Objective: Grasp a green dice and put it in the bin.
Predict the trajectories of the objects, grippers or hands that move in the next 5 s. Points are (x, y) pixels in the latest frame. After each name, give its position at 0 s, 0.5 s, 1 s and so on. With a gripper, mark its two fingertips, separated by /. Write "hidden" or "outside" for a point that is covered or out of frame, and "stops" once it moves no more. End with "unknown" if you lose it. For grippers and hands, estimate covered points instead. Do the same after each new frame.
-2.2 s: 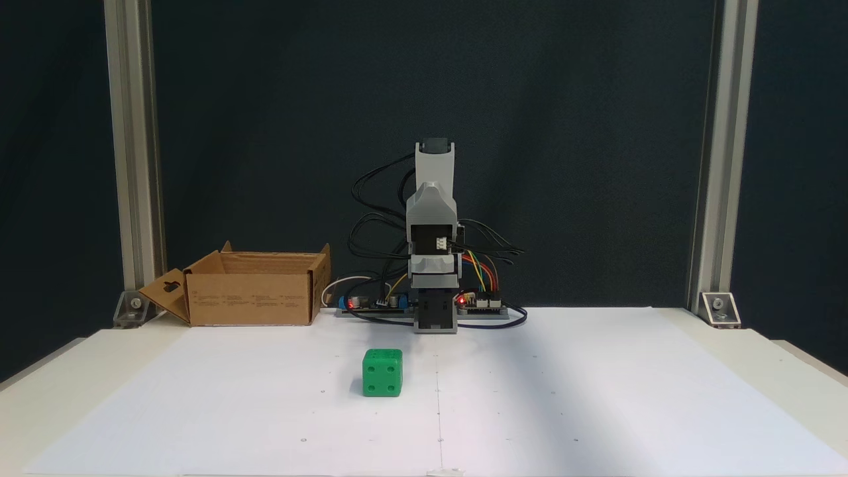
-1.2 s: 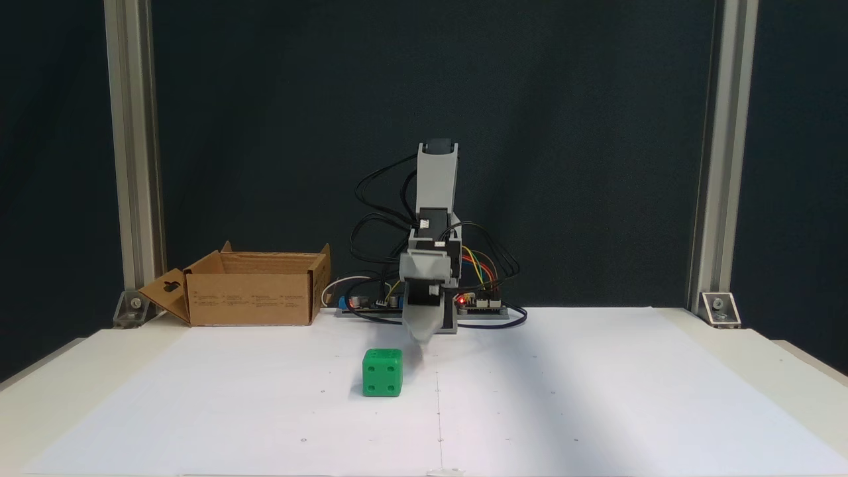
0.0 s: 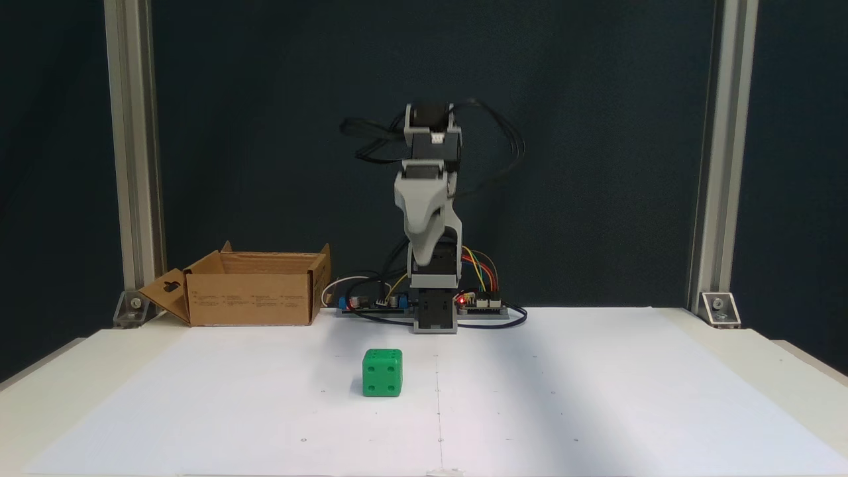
grey robot gripper: (416, 229)/(423, 264) (394, 220)/(403, 240) (383, 241)/(395, 250) (376, 264)/(387, 268) (370, 288)/(378, 285) (363, 291)/(374, 289) (358, 283)/(373, 285) (362, 294)/(379, 293) (366, 309)/(381, 303) (371, 324)/(384, 313) (375, 341)/(386, 325)

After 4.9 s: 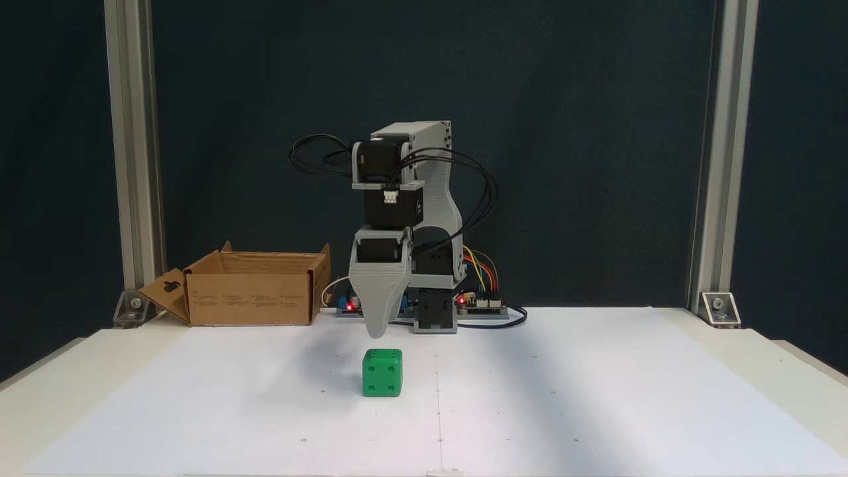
green dice: (383, 372) (383, 372) (383, 372) (382, 371) (382, 370) (383, 368) (384, 366) (382, 325) (379, 274) (353, 239) (293, 229)
grey robot gripper: (375, 337)/(386, 321) (375, 359)/(387, 342) (375, 374)/(387, 357) (374, 385)/(386, 367) (374, 395)/(384, 376) (374, 392)/(385, 373) (375, 389)/(385, 370) (373, 345)/(384, 330) (371, 292)/(383, 281) (340, 253)/(361, 248) (268, 238)/(309, 240)

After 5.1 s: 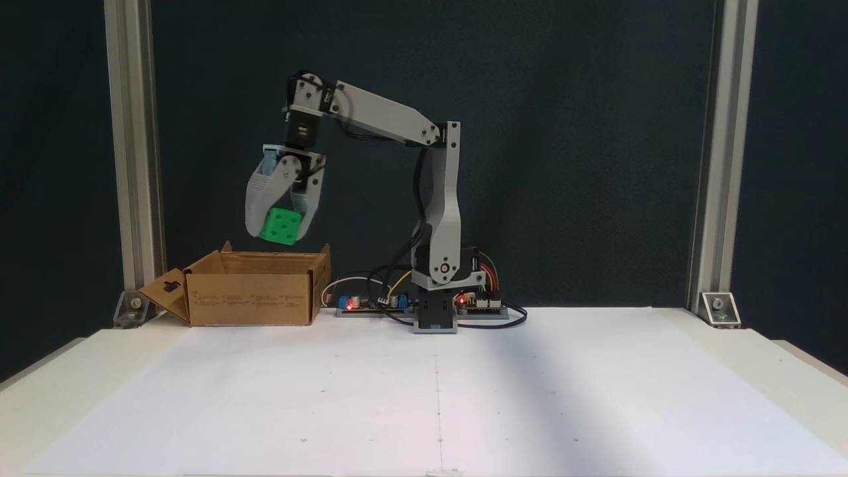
green dice: (281, 227) (256, 246) (243, 275) hidden hidden hidden hidden hidden hidden hidden hidden
grey robot gripper: (253, 235)/(298, 238) (235, 250)/(276, 254) (227, 253)/(275, 265) (204, 228)/(252, 253) (182, 185)/(228, 227) (242, 149)/(287, 213) (418, 144)/(428, 220) (429, 157)/(435, 241) (410, 171)/(420, 260) (404, 198)/(412, 273) (419, 194)/(426, 270)

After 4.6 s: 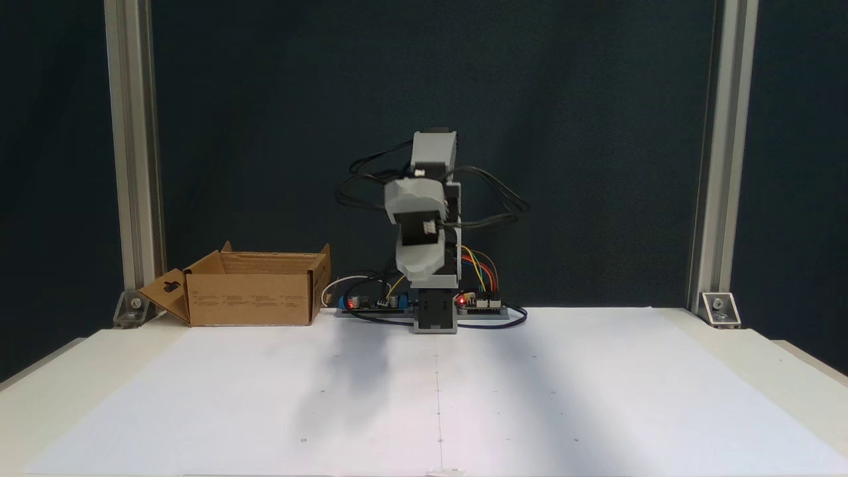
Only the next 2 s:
grey robot gripper: (409, 196)/(416, 270) (421, 193)/(428, 270) (431, 201)/(435, 277) (431, 213)/(433, 284) (431, 223)/(432, 289)

